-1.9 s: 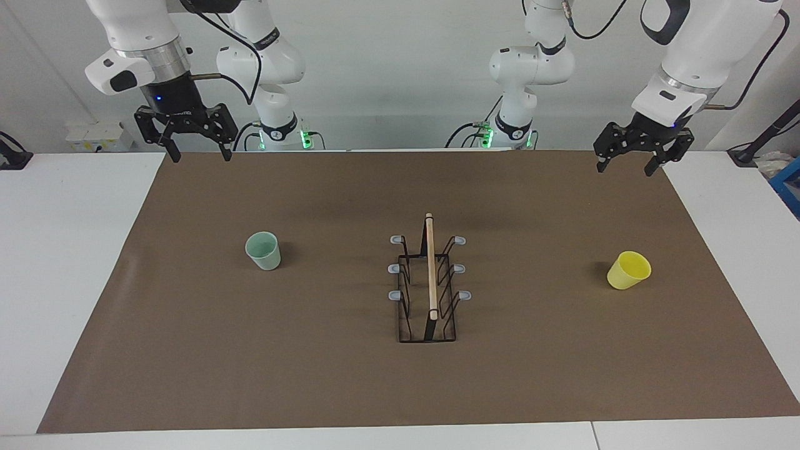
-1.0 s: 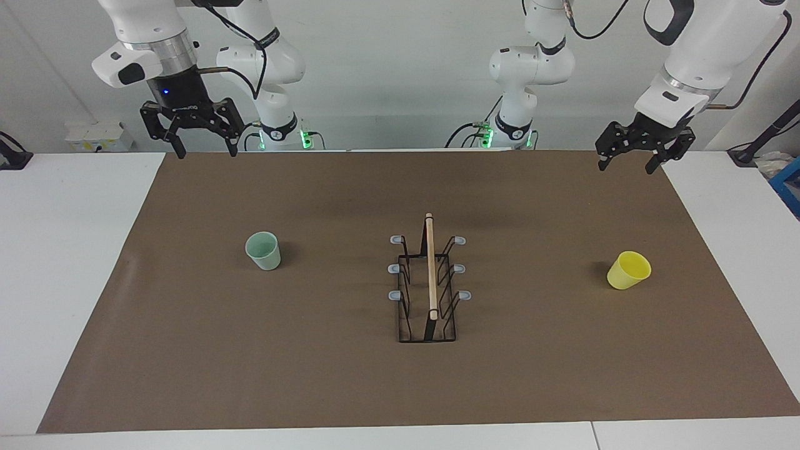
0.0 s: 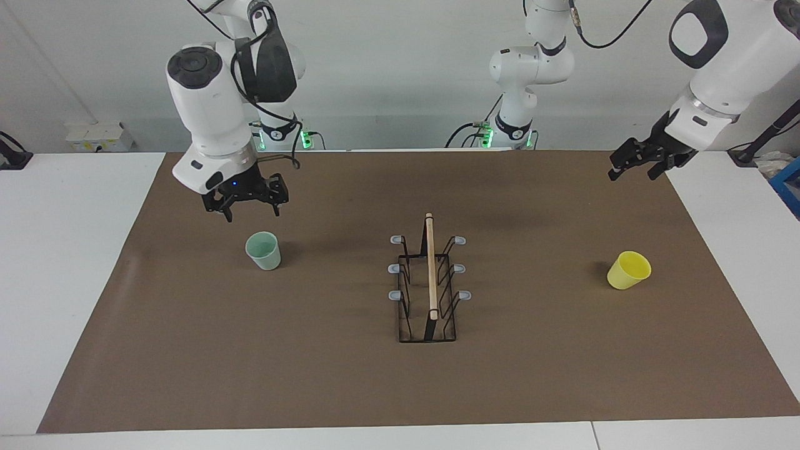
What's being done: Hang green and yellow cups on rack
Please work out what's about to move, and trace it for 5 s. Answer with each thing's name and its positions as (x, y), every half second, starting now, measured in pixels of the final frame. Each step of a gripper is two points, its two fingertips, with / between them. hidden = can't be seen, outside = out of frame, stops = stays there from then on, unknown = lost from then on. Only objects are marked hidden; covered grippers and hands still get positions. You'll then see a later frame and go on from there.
yellow cup: (629, 270) (629, 270) (629, 270) (629, 270) (629, 270) (629, 270) (629, 270) (629, 270) (627, 271) (632, 279) (636, 285)
robot's left gripper: (613, 175)/(651, 174) (639, 216)/(665, 207) (669, 247)/(678, 227) (683, 276)/(679, 249) (679, 282)/(663, 252) (658, 267)/(634, 241) (656, 275)/(626, 253) (649, 285)/(618, 263) (639, 291)/(608, 269) (636, 299)/(613, 281) (650, 306)/(629, 287)
robot's right gripper: (232, 218)/(276, 213) (248, 230)/(286, 220) (249, 230)/(279, 211) (257, 240)/(265, 212) (280, 258)/(279, 229) (285, 263)/(282, 235) (282, 261)/(279, 234) (282, 265)/(277, 238) (275, 269)/(268, 243) (266, 272)/(260, 246) (262, 271)/(258, 253)

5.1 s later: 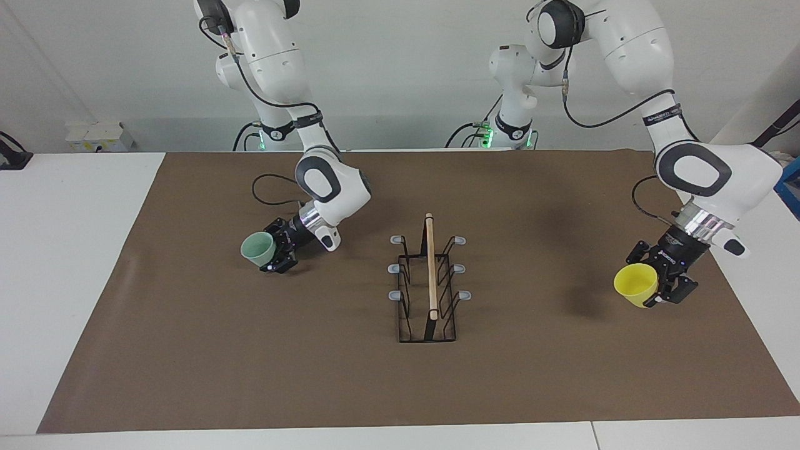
green cup: (260, 249) (260, 248) (266, 233) (298, 209) (318, 200) (361, 190) (356, 182) (351, 173) (361, 174) (379, 185) (390, 211)
yellow cup: (636, 285) (617, 271) (570, 251) (530, 251) (508, 245) (493, 238) (477, 235) (462, 233) (458, 243) (455, 252) (455, 251)
robot's left gripper: (641, 304)/(624, 285) (603, 283)/(601, 263) (556, 266)/(565, 248) (527, 266)/(541, 250) (499, 258)/(518, 246) (487, 252)/(508, 242) (467, 248)/(490, 241) (456, 245)/(481, 239) (449, 242)/(482, 235) (468, 247)/(502, 237) (507, 252)/(545, 243)
robot's right gripper: (262, 271)/(258, 253) (265, 267)/(264, 249) (271, 248)/(277, 229) (301, 230)/(310, 212) (329, 217)/(341, 198) (366, 210)/(373, 187) (359, 211)/(367, 187) (365, 188)/(371, 165) (370, 184)/(380, 161) (394, 198)/(404, 177) (399, 222)/(410, 202)

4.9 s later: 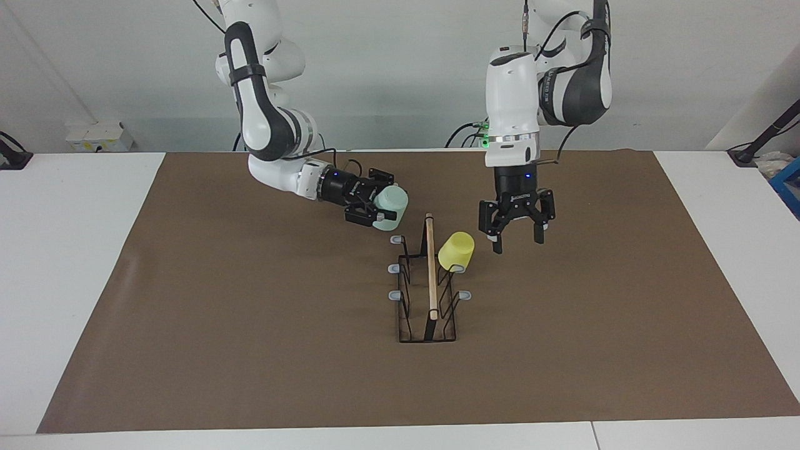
green cup: (389, 207) (399, 233) (402, 234) (400, 238) (399, 240) stops
robot's left gripper: (502, 252)/(540, 243) (548, 231)/(593, 229) (582, 211)/(626, 214) (602, 192)/(646, 196) (607, 179)/(649, 182) (599, 177)/(641, 181) stops
robot's right gripper: (399, 218)/(409, 198) (410, 241)/(419, 221) (412, 245)/(421, 225) (408, 248)/(417, 228) (401, 252)/(413, 225) (399, 253)/(412, 225) (385, 241)/(395, 214) (351, 224)/(359, 195) (295, 204)/(298, 173) (263, 200)/(264, 166) (263, 198)/(278, 163)

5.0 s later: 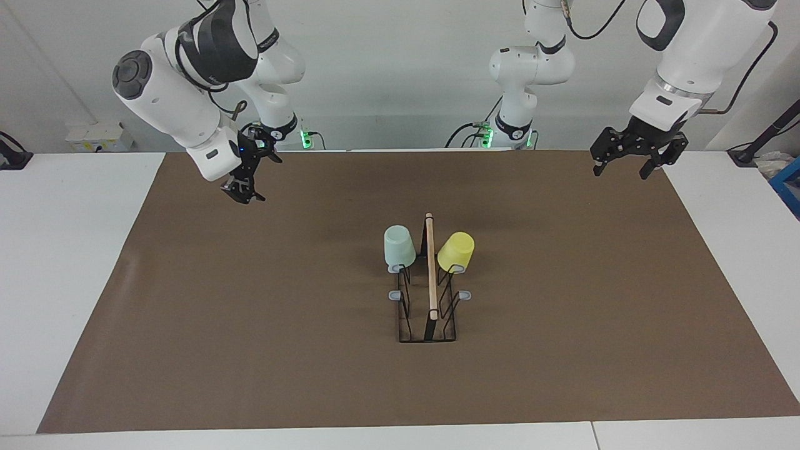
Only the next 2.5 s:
robot's right gripper: (263, 198)/(278, 163) (246, 212)/(273, 181) (231, 209)/(266, 183) (230, 202)/(270, 185) (221, 201)/(263, 188) (218, 197)/(261, 188)

